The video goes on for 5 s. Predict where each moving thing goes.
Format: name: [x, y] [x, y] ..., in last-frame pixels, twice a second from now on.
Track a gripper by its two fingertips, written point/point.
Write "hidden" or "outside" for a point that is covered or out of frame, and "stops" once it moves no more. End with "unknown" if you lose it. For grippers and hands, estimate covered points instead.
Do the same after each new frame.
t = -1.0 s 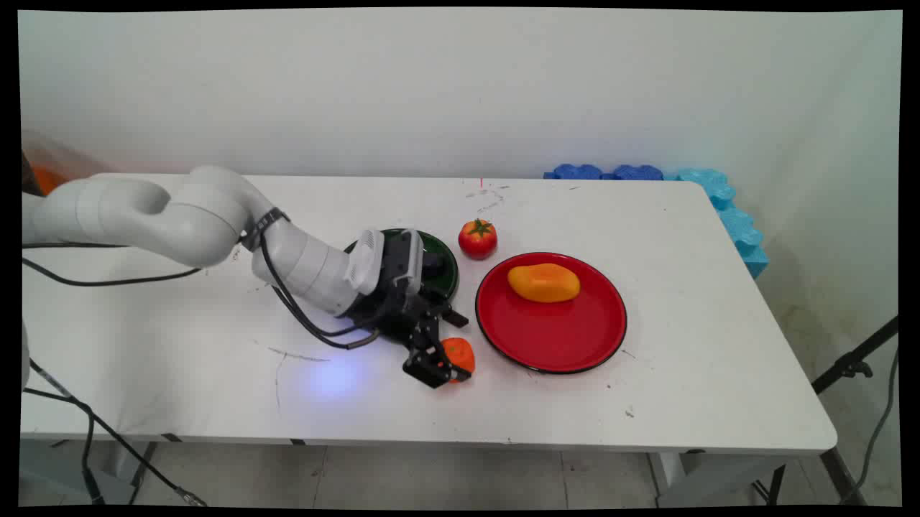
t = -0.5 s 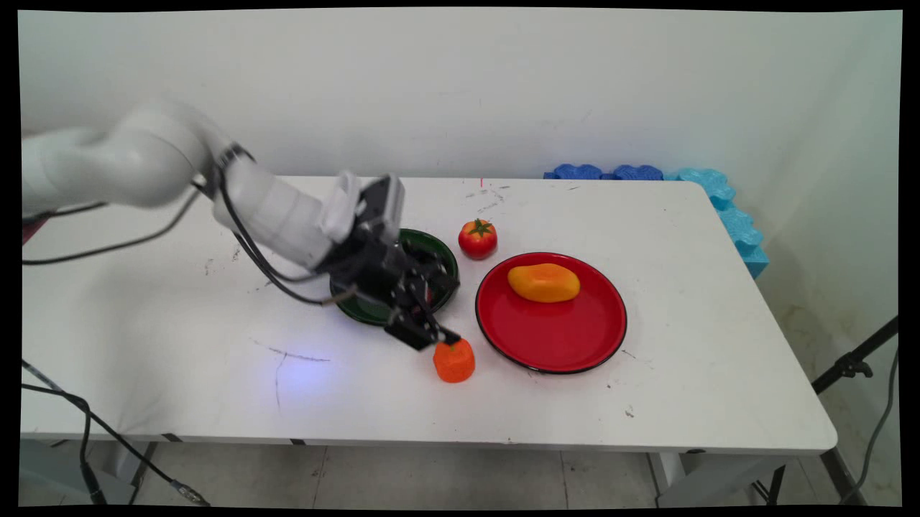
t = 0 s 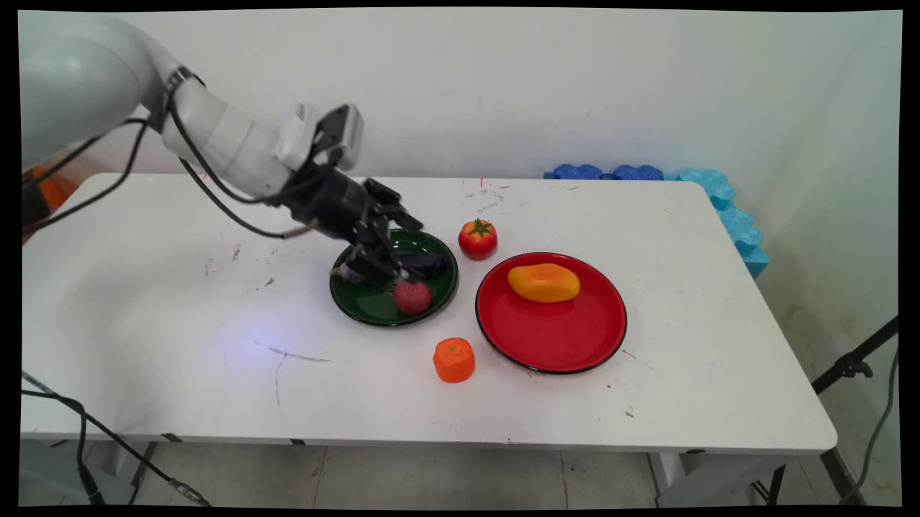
purple eggplant: [392, 266] [392, 266] [392, 266] [392, 266] [393, 265] [396, 264] [410, 286] [424, 307] [437, 332] [447, 363] [454, 386]
black robot gripper: [415, 280]/[420, 227] [376, 261]/[388, 218] [374, 279]/[385, 240] [377, 284]/[388, 247] [386, 280]/[393, 252] [389, 271]/[395, 251] [400, 294]/[406, 271] [411, 316]/[418, 290] [423, 340]/[430, 313] [435, 371]/[442, 345] [444, 393]/[450, 369]

